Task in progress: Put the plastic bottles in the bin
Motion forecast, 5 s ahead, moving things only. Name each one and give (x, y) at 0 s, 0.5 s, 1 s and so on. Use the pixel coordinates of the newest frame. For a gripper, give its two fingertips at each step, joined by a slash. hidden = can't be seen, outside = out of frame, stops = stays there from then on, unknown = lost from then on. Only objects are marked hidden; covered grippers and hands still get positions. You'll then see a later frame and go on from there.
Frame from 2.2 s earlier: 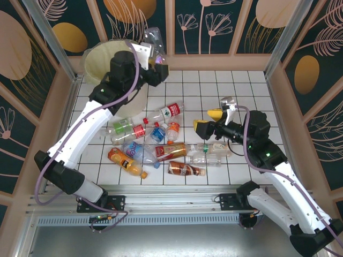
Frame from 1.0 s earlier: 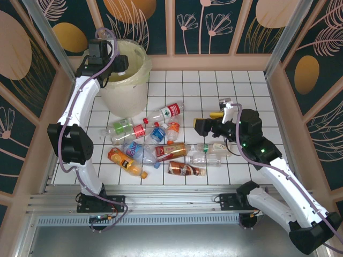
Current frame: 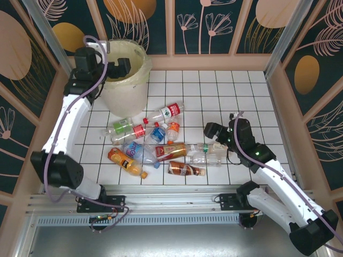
clear bottle with green neck band: (210, 149) (210, 149) (210, 149) (209, 149) (209, 149) (208, 145) (208, 136) (206, 130) (203, 122) (202, 116) (202, 116)
robot's left gripper: (106, 61)/(126, 61) (135, 75)/(152, 81) (167, 105)/(179, 117) (178, 122)/(186, 134) (178, 127)/(187, 139) (179, 129)/(188, 139) (179, 129)/(188, 139) (178, 131)/(189, 140) (189, 130)/(198, 135) (196, 127)/(203, 131) (199, 127)/(203, 129)
robot's right gripper: (208, 127)/(225, 133) (221, 136)/(237, 147) (219, 146)/(233, 158) (215, 145)/(227, 158) (215, 141)/(227, 155) (214, 133)/(224, 145) (209, 121)/(217, 129) (207, 115)/(215, 121) (204, 106)/(212, 111) (200, 102)/(207, 106) (199, 101)/(206, 105)

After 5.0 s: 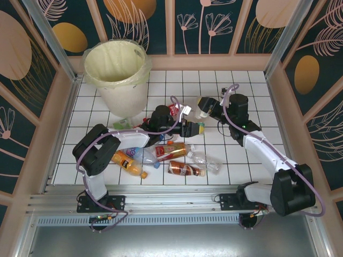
clear bottle with green neck band: (202, 116) (202, 115) (200, 113) (195, 96) (169, 58) (123, 49) (110, 56) hidden hidden hidden hidden
robot's left gripper: (199, 127)/(203, 129) (200, 126)/(203, 127) (199, 124)/(202, 125) (192, 108)/(196, 110) (168, 73)/(175, 76) (123, 63)/(131, 64) (111, 69)/(120, 68) (111, 70)/(122, 69) (109, 66)/(127, 65) (111, 54)/(129, 57) (144, 92)/(158, 99)
robot's right gripper: (199, 101)/(206, 105) (200, 100)/(207, 104) (199, 99)/(210, 104) (203, 111)/(215, 107) (198, 118)/(209, 113) (187, 123)/(198, 118) (185, 123)/(197, 118) (185, 123)/(198, 118) (186, 123)/(199, 119) (190, 124)/(204, 121) (193, 135)/(207, 132)

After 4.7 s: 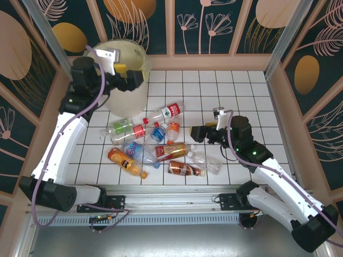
brown coffee bottle: (186, 169) (186, 169) (186, 169) (186, 170) (186, 171) (185, 172) (183, 175) (185, 145) (189, 130) (193, 115) (190, 108)
robot's left gripper: (125, 66)/(142, 70) (153, 106)/(164, 114) (154, 114)/(164, 122) (147, 109)/(159, 119) (147, 109)/(159, 119) (147, 109)/(159, 119) (147, 109)/(159, 118) (152, 109)/(162, 119) (176, 122)/(182, 131) (192, 124)/(196, 130) (194, 125)/(196, 128)
robot's right gripper: (191, 128)/(205, 125) (194, 140)/(208, 138) (186, 162)/(198, 157) (177, 172)/(190, 161) (173, 173)/(183, 162) (172, 175)/(181, 164) (172, 174)/(178, 164) (174, 143)/(182, 137) (189, 111)/(196, 110) (187, 105)/(192, 105) (186, 105)/(192, 104)

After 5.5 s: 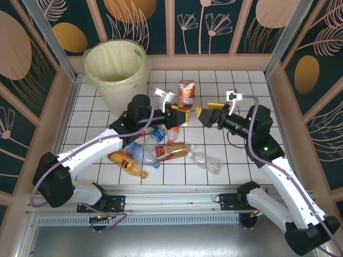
brown coffee bottle: (186, 101) (164, 86) (142, 70) (120, 55) hidden hidden hidden hidden hidden hidden hidden
clear unlabelled bottle with white cap: (205, 162) (205, 162) (205, 162) (205, 162) (205, 163) (205, 163) (209, 157) (213, 150) (210, 135) (206, 119) (204, 115)
robot's left gripper: (186, 111)/(189, 114) (151, 74)/(158, 75) (117, 59)/(125, 59) (116, 65)/(125, 65) (112, 65)/(127, 64) (115, 57)/(132, 57) (148, 75)/(161, 80) (166, 95)/(176, 102) (185, 113)/(193, 120) (190, 122)/(198, 128) (196, 123)/(202, 131)
robot's right gripper: (197, 109)/(208, 105) (200, 128)/(214, 125) (199, 135)/(215, 134) (198, 142)/(216, 141) (192, 155)/(210, 151) (192, 164)/(208, 159) (198, 166)/(210, 162) (205, 148)/(217, 148) (203, 121)/(212, 123) (199, 111)/(207, 111) (196, 109)/(202, 108)

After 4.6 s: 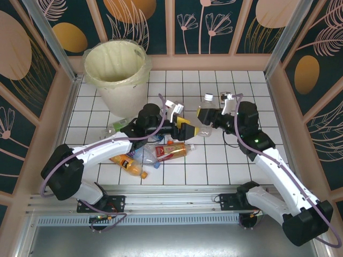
clear unlabelled bottle with white cap: (206, 116) (204, 115) (202, 116) (201, 115) (195, 99) (169, 65) (125, 47) (118, 55) (122, 61) hidden hidden
robot's left gripper: (190, 123)/(198, 129) (197, 124)/(202, 132) (199, 128)/(203, 133) (199, 128)/(203, 132) (193, 114)/(199, 117) (168, 73)/(178, 75) (125, 60)/(136, 59) (115, 69)/(126, 67) (114, 71)/(128, 68) (112, 64)/(128, 61) (117, 69)/(134, 71)
robot's right gripper: (198, 110)/(206, 110) (195, 109)/(201, 108) (193, 111)/(198, 110) (192, 111)/(200, 110) (202, 117)/(211, 112) (203, 121)/(214, 115) (203, 121)/(214, 116) (201, 122)/(211, 118) (199, 124)/(209, 120) (181, 139)/(190, 132) (165, 156)/(173, 148)

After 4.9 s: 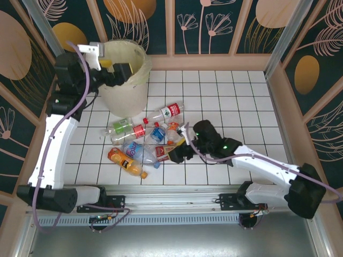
orange juice bottle: (126, 162) (126, 162) (126, 162) (126, 162) (126, 163) (126, 163) (126, 163) (124, 163) (123, 163) (130, 154) (162, 126)
robot's left gripper: (112, 62)/(130, 64) (134, 84)/(148, 89) (143, 89)/(154, 96) (143, 89)/(154, 96) (143, 89)/(155, 97) (143, 90)/(155, 97) (143, 90)/(155, 97) (144, 90)/(155, 97) (144, 90)/(155, 97) (141, 83)/(152, 91) (143, 86)/(152, 89)
robot's right gripper: (168, 154)/(177, 145) (152, 166)/(159, 159) (142, 173)/(148, 166) (140, 174)/(146, 167) (140, 177)/(146, 170) (141, 178)/(146, 172) (142, 178)/(146, 173) (141, 178)/(144, 174) (141, 179)/(144, 175) (144, 172)/(147, 168) (172, 147)/(176, 145)

